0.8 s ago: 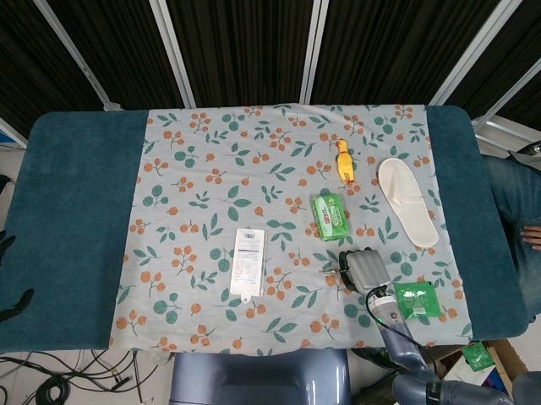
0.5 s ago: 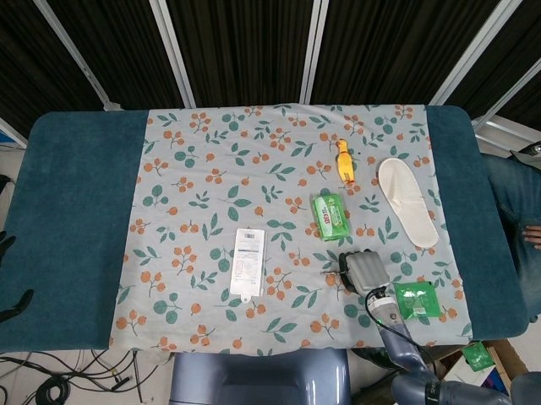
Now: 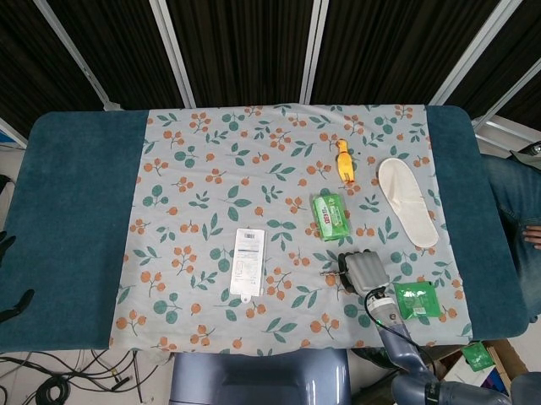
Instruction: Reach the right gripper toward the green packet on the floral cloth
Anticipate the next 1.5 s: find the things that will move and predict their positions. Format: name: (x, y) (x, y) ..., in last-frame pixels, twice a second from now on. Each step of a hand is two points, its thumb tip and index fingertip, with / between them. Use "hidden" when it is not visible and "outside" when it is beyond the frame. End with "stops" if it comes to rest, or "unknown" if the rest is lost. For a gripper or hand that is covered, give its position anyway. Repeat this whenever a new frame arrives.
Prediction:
small metal rod: (333, 273) (332, 272) (330, 244) (328, 221)
right robot hand: (342, 275)/(342, 270) (341, 273)/(341, 268) (339, 246)/(340, 240) (337, 224)/(338, 218)

